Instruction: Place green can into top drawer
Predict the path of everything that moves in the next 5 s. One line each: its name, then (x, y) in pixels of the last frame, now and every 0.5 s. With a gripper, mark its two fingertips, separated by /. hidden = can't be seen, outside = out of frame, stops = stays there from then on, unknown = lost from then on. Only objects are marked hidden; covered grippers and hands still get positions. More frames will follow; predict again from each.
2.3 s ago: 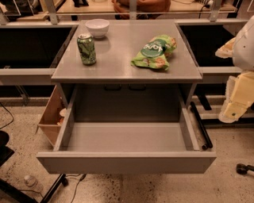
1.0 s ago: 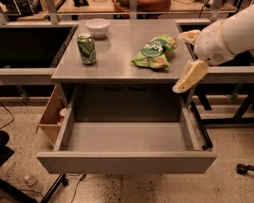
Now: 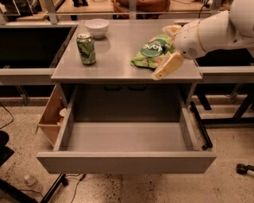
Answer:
green can: (87, 49) (87, 49) (87, 49) (87, 49) (87, 49) (87, 49) (87, 49) (87, 49) (87, 48) (92, 42) (96, 35)
robot gripper with beige fingers: (154, 77)/(164, 30) (130, 70)/(141, 31) (106, 65)/(120, 33) (95, 62)/(113, 31) (88, 58)/(107, 29) (81, 52)/(97, 29) (77, 46)/(88, 33) (77, 45)/(88, 32) (77, 44)/(88, 32) (81, 38)/(94, 24) (83, 30)/(99, 15)

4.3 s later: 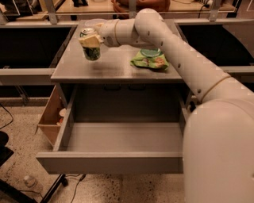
green can: (90, 44) (95, 37) (104, 61) (115, 95) (116, 109) (112, 109) (109, 114) (108, 119) (108, 119) (109, 122) (110, 124)
robot gripper with beige fingers: (80, 41)/(92, 27) (82, 33)/(97, 18) (90, 56)/(107, 40) (100, 92)/(116, 75) (104, 108)/(115, 91) (100, 109)/(109, 93) (98, 114)/(107, 99) (98, 119)/(106, 104) (98, 119)/(106, 104) (96, 121)/(106, 104) (96, 128)/(111, 99)

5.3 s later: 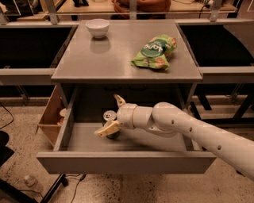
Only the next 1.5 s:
robot gripper with beige fingers: (96, 134)/(115, 96) (98, 128)/(117, 84) (103, 103)/(119, 53) (106, 81)/(121, 27)

